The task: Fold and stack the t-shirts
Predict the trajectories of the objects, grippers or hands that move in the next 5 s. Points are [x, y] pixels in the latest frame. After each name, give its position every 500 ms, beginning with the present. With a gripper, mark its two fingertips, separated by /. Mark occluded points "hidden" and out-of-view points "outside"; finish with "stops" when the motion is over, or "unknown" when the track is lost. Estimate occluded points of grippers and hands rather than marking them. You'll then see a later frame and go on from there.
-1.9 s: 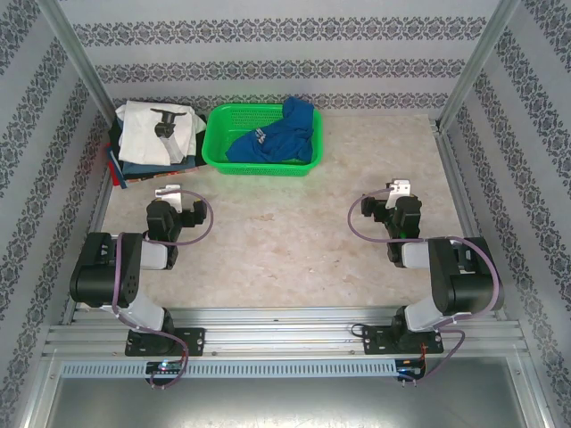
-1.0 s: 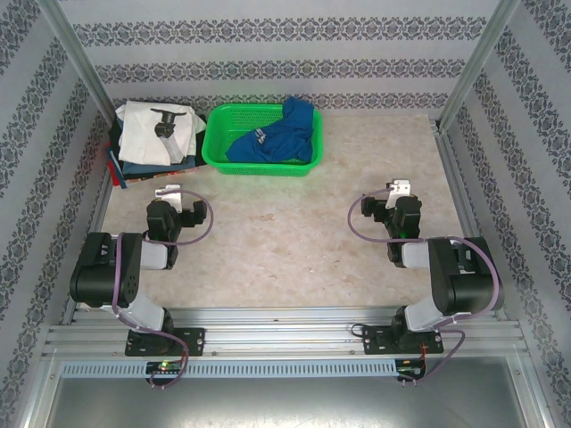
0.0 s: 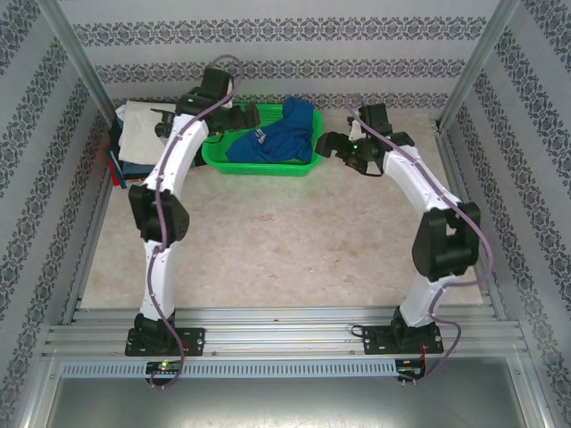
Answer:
blue t-shirt: [280, 138] [280, 138] [280, 134] [277, 126] [274, 117] [272, 151] [271, 194] [270, 204] [270, 206] [270, 202] [293, 134]
green plastic basket: [262, 139] [262, 139] [274, 141] [332, 148] [390, 156] [424, 153] stops
robot's left gripper: [222, 127]/[251, 120] [233, 152]/[254, 147] [239, 100]/[240, 100] [48, 37]/[49, 37] [234, 99]/[234, 99] [259, 116]/[260, 116] [271, 138]/[271, 138] [270, 150]/[270, 150] [268, 161]/[268, 161] [265, 150]/[265, 150] [278, 75]/[278, 75]
robot's right gripper: [319, 150]/[344, 161] [310, 155]/[331, 167] [310, 157]/[322, 166] [349, 177]/[352, 180] [409, 203]/[409, 207] [417, 199]/[416, 203] [400, 177]/[402, 199] [303, 213]/[318, 218] [279, 220]/[292, 217] [290, 203]/[290, 203] [343, 115]/[343, 115]

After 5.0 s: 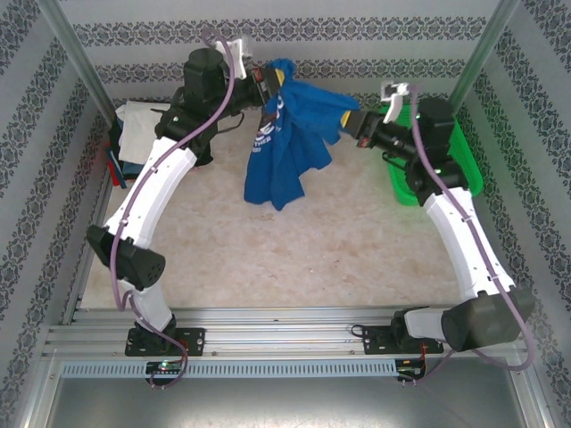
blue t-shirt: [293, 134] [289, 143] [277, 192] [270, 198] [267, 202] [267, 202] [267, 202] [269, 198] [272, 192] [269, 188] [272, 185]
robot's left gripper: [278, 76]/[278, 76] [256, 92]/[264, 90] [178, 188]/[201, 171] [171, 229]/[197, 210] [200, 263]/[220, 256] [202, 257]/[220, 255] [206, 258]/[216, 259] [213, 250]/[214, 250] [204, 186]/[204, 186] [187, 187]/[188, 187] [145, 159]/[146, 159]
robot's right gripper: [342, 116]/[343, 116] [295, 146]/[295, 146] [226, 206]/[227, 206] [230, 190]/[240, 197] [312, 193]/[328, 208] [319, 197]/[334, 213] [326, 200]/[342, 216] [321, 199]/[337, 213] [315, 197]/[326, 205] [316, 199]/[317, 200] [360, 127]/[360, 128]

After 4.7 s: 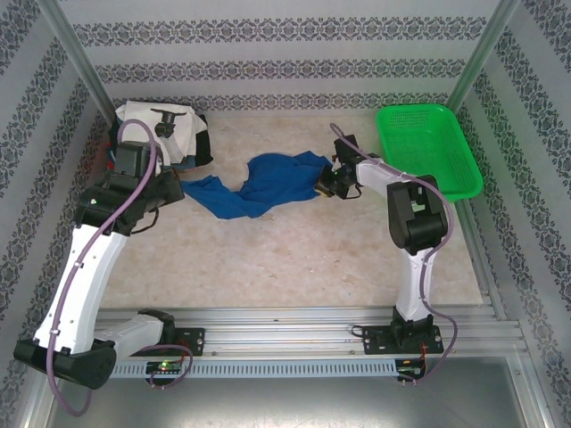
blue t-shirt: [266, 187] [275, 183] [285, 178] [288, 179] [281, 189] [274, 198] [269, 203] [269, 203] [269, 203] [277, 188] [287, 170]
robot's left gripper: [173, 184]/[174, 184] [134, 147]/[135, 146] [132, 140]/[133, 140] [140, 160]/[141, 160] [147, 189]/[147, 189] [155, 176]/[155, 176] [156, 176]/[157, 176] [154, 178]/[155, 178] [152, 180]/[153, 180] [142, 162]/[142, 162] [110, 96]/[110, 96]
robot's right gripper: [318, 190]/[319, 190] [389, 109]/[389, 110] [385, 115]/[385, 115] [387, 105]/[387, 105] [307, 123]/[319, 132] [262, 245]/[278, 243] [250, 265]/[264, 256] [246, 268]/[259, 259] [255, 256]/[255, 256] [306, 212]/[307, 211] [410, 139]/[411, 139]

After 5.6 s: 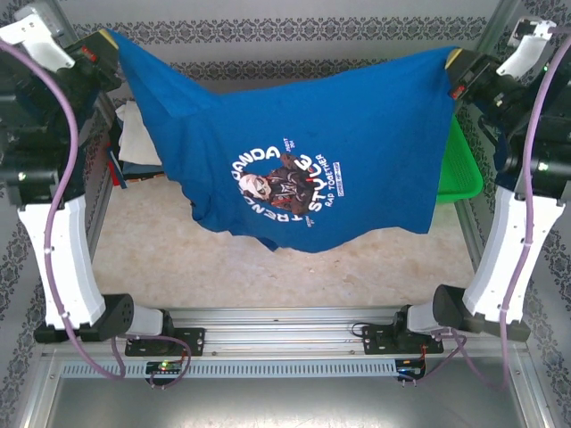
blue t-shirt: [299, 147] [304, 111] [314, 56] [299, 51] [301, 71] [309, 83] [312, 62] [299, 101] [283, 191] [285, 217] [285, 217]
robot's left gripper: [103, 35]/[103, 34] outside outside outside outside outside outside [149, 86]/[149, 86] [151, 230]/[151, 230] [149, 266]/[149, 266] [156, 238]/[156, 238]
robot's right gripper: [455, 55]/[456, 56] [434, 16]/[434, 17] outside outside outside outside outside [424, 96]/[424, 96] [383, 217]/[384, 218] [388, 250]/[388, 250] [392, 249]/[392, 250]

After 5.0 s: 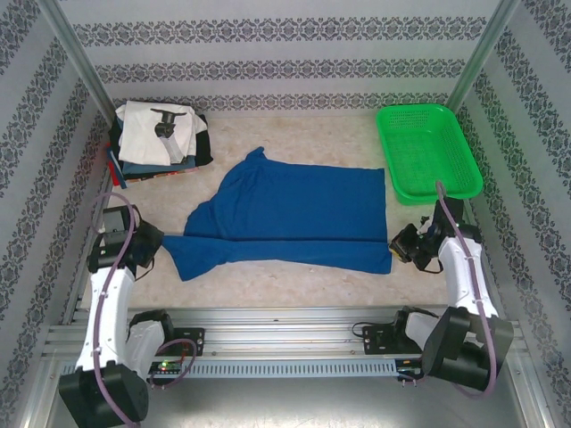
robot's left gripper: [156, 239]/[156, 238] [167, 210]/[167, 209] [182, 191]/[182, 191] [183, 191]/[184, 191] [179, 193]/[199, 183] [179, 245]/[197, 229] [191, 240]/[196, 235] [190, 226]/[191, 225] [183, 229]/[183, 228] [178, 232]/[190, 225] [208, 222]/[223, 211]
robot's right gripper: [392, 250]/[392, 250] [391, 245]/[392, 245] [391, 246]/[391, 246] [390, 241]/[390, 241] [384, 224]/[397, 233] [375, 239]/[389, 251] [375, 258]/[387, 270] [379, 266]/[386, 272] [392, 259]/[393, 260] [386, 261]/[398, 269] [369, 224]/[392, 238]

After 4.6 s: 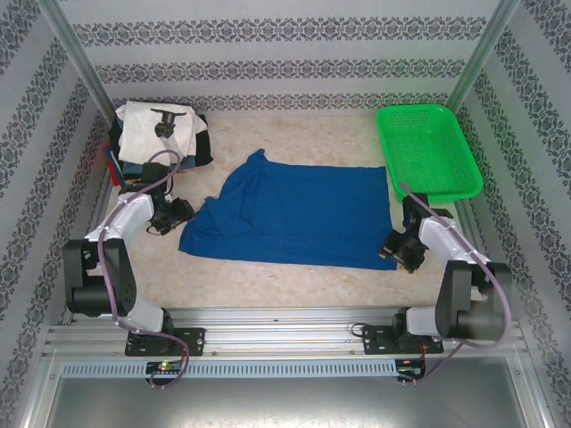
blue t-shirt: [294, 215] [294, 215] [294, 215] [294, 215] [294, 215] [294, 215] [294, 215] [294, 215] [294, 215] [288, 220] [283, 224]
robot's left gripper: [175, 227]/[190, 218] [211, 237]/[225, 225] [222, 233]/[229, 222] [227, 231]/[228, 230] [235, 211]/[235, 211] [243, 206]/[244, 206] [245, 199]/[252, 192] [244, 167]/[259, 154] [218, 230]/[233, 221] [206, 250]/[219, 238] [200, 242]/[217, 224]
robot's right gripper: [385, 256]/[400, 266] [364, 221]/[387, 234] [351, 217]/[374, 228] [351, 216]/[374, 227] [351, 214]/[374, 224] [351, 215]/[373, 226] [350, 216]/[373, 227] [352, 212]/[377, 224] [358, 180]/[382, 191] [357, 174]/[381, 183] [353, 175]/[376, 184]

